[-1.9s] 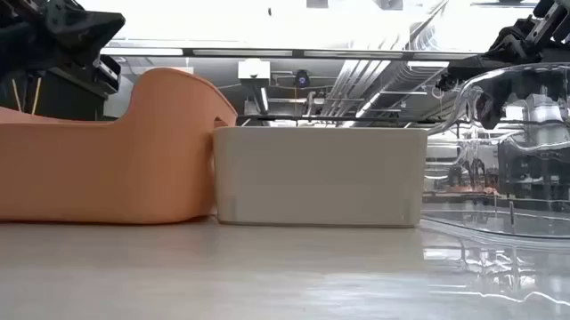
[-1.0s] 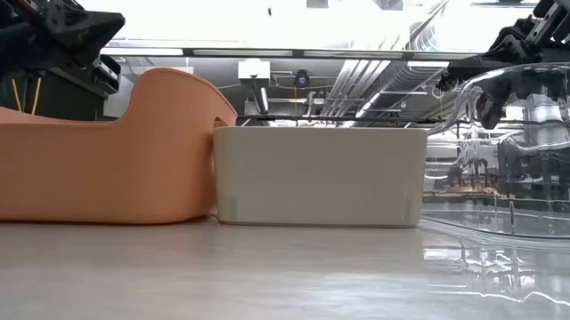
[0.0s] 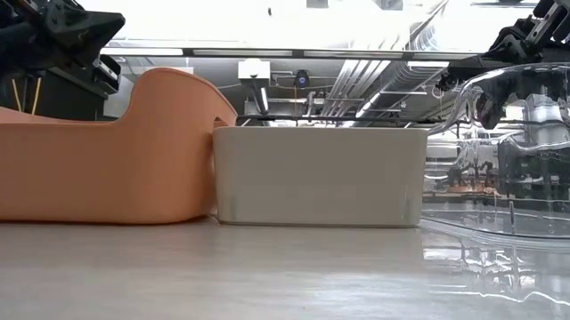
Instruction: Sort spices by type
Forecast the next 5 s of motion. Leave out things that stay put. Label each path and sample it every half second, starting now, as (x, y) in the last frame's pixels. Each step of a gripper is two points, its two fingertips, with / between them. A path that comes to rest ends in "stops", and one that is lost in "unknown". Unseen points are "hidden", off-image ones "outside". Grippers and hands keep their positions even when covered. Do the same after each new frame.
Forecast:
robot's right gripper: (449, 69)/(449, 69) (449, 69)/(449, 69) (449, 69)/(449, 69) (449, 69)/(449, 69) (449, 69)/(449, 69) (449, 69)/(449, 69) (444, 73)/(444, 73) (436, 85)/(436, 86) (430, 65)/(430, 66) (287, 51)/(289, 60) (204, 82)/(205, 83)

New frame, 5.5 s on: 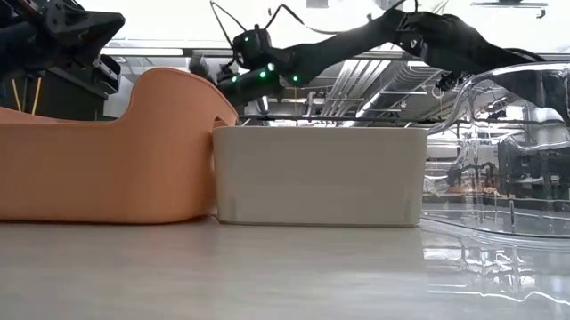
robot's left gripper: (118, 6)/(118, 6) (118, 6)/(118, 6) (118, 6)/(118, 6) (118, 6)/(118, 6) outside (179, 36)/(179, 36) (178, 121)/(178, 121) (171, 131)/(171, 131) (170, 138)/(170, 138) (172, 142)/(172, 142) (189, 142)/(189, 142)
robot's right gripper: (183, 110)/(183, 110) (173, 136)/(173, 136) (165, 122)/(165, 122) (252, 72)/(252, 72) (352, 76)/(352, 76) (385, 80)/(385, 80) (383, 79)/(383, 79) (384, 79)/(384, 79) (384, 80)/(384, 80) (382, 77)/(382, 77) (381, 76)/(381, 76)

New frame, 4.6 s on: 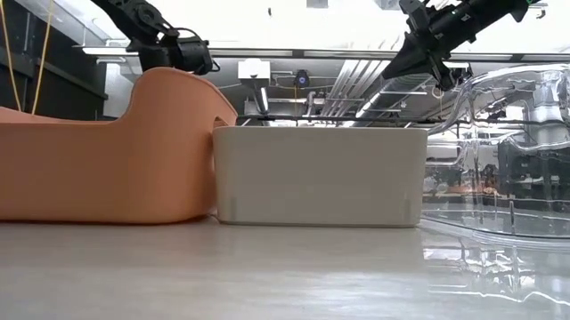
green-lidded herb jar: hidden hidden hidden hidden hidden hidden hidden hidden hidden (393, 74) (412, 94)
robot's left gripper: (174, 144)/(174, 144) (192, 142)/(192, 142) (246, 145)/(246, 145) (324, 137)/(324, 137) (321, 64)/(321, 64) outside (210, 2)/(210, 2) (209, 3)/(209, 3) stops
robot's right gripper: (381, 76)/(381, 76) (381, 76)/(381, 76) (381, 75)/(381, 75) (381, 75)/(381, 75) (369, 42)/(369, 45) (360, 98)/(359, 106) (360, 131)/(353, 140) (362, 158)/(352, 159) (367, 176)/(353, 174) (354, 103)/(352, 106) (481, 66)/(479, 79)

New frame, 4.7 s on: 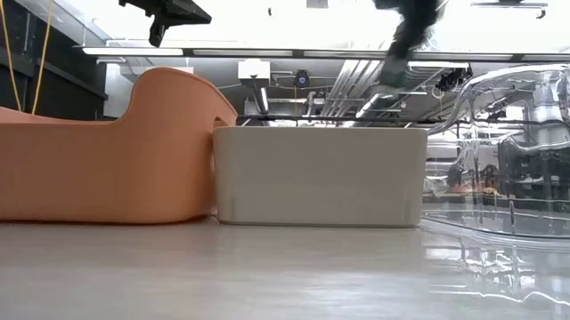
green-lidded herb jar: (393, 74) (425, 108) (456, 142) (482, 170) stops
robot's left gripper: (208, 10)/(208, 10) (209, 6)/(209, 6) (209, 6)/(209, 6) (208, 9)/(208, 9) (209, 5)/(209, 5) (171, 96)/(171, 96) (182, 130)/(182, 130) (182, 141)/(182, 141) (185, 144)/(185, 144) (200, 142)/(200, 142) (195, 142)/(195, 142)
robot's right gripper: (401, 59)/(399, 67) (496, 94)/(487, 106) (497, 149)/(479, 151) (492, 149)/(472, 150) (497, 117)/(476, 122) (438, 77)/(437, 79) (405, 87)/(405, 87) stops

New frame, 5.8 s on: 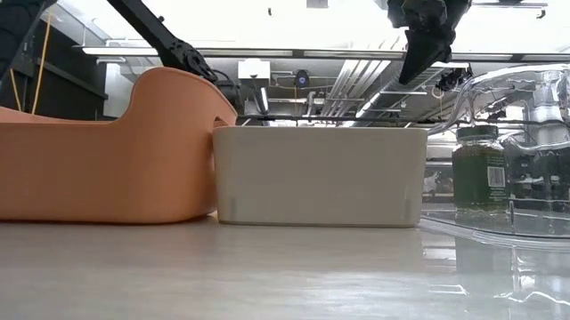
robot's left gripper: (195, 172)/(195, 172) (204, 172)/(204, 172) (226, 152)/(226, 152) (178, 163)/(178, 163) (176, 173)/(176, 173) (202, 177)/(202, 177) (257, 167)/(257, 167) (221, 69)/(221, 69) outside outside outside
robot's right gripper: (400, 84)/(400, 84) (396, 83)/(396, 83) (396, 82)/(396, 82) (395, 82)/(395, 82) (394, 81)/(394, 81) (393, 81)/(393, 81) (390, 80)/(390, 80) (336, 76)/(336, 80) (298, 145)/(282, 136) (273, 198)/(255, 182) (268, 207)/(258, 194)

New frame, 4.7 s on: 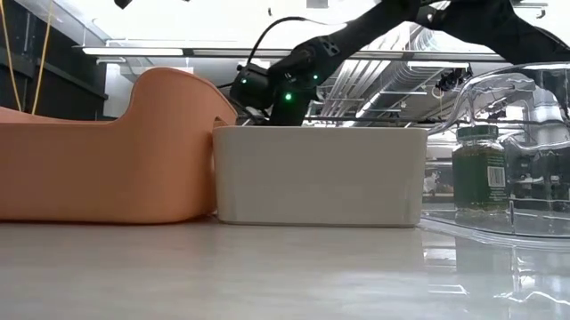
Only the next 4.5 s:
yellow-lidded brown spice jar: hidden hidden (309, 58) (310, 24) (297, 20) (292, 15) (261, 27) (168, 53) (69, 101) (61, 151)
robot's left gripper: outside outside (235, 17)/(240, 10) (268, 3)/outside (279, 7)/outside (288, 3)/outside (280, 2)/outside (154, 52)/(161, 42) (50, 87)/(63, 81) (51, 134)/(71, 132)
robot's right gripper: (269, 210)/(251, 193) (273, 179)/(268, 169) (310, 67)/(311, 71) (313, 42)/(314, 45) (296, 31)/(297, 34) (289, 21)/(290, 25) (292, 24)/(296, 25) (306, 36)/(313, 38) (306, 40)/(313, 44) (305, 41)/(313, 44)

